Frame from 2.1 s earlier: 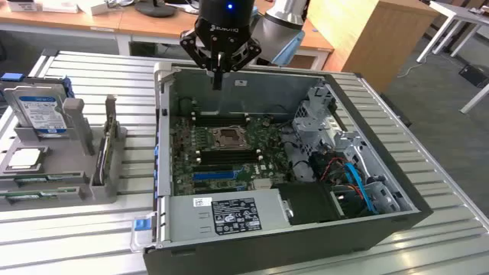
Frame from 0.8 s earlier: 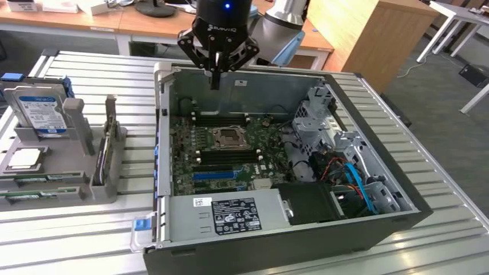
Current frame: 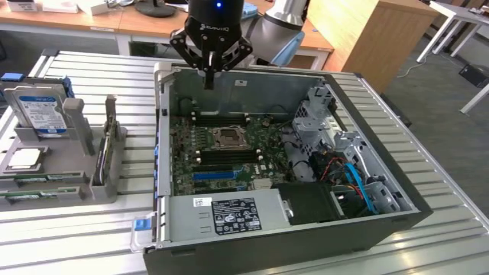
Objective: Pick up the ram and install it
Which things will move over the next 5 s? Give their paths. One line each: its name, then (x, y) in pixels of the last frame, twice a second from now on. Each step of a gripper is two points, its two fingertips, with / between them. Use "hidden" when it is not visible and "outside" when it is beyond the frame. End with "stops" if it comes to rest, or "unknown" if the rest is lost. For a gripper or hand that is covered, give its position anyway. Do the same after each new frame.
black two-finger gripper: (206, 89)/(211, 89) (199, 89)/(203, 89) (191, 89)/(196, 89) (183, 89)/(188, 89) (174, 88)/(179, 88) (164, 88)/(168, 88) (151, 87)/(156, 87) (139, 87)/(144, 87) (128, 87)/(133, 87) (116, 86)/(121, 86) (105, 86)/(110, 86)

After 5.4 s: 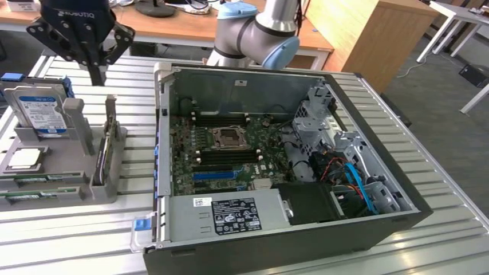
black two-finger gripper: (96, 86)/(101, 86) (84, 85)/(89, 85) (74, 85)/(79, 85) (68, 85)/(74, 85) (62, 85)/(68, 84) (57, 85)/(63, 84) (53, 85)/(59, 84) (52, 85)/(58, 84) (48, 85)/(55, 84) (44, 84)/(51, 84) (40, 84)/(47, 83)

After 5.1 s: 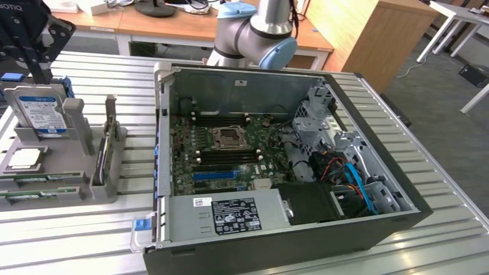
black two-finger gripper: (39, 84)/(46, 83) (33, 84)/(40, 83) (29, 84)/(36, 83) (24, 83)/(31, 83) (22, 84)/(29, 83) (20, 85)/(27, 84) (18, 87)/(25, 87) (15, 89)/(22, 88) (14, 91)/(21, 90) stops

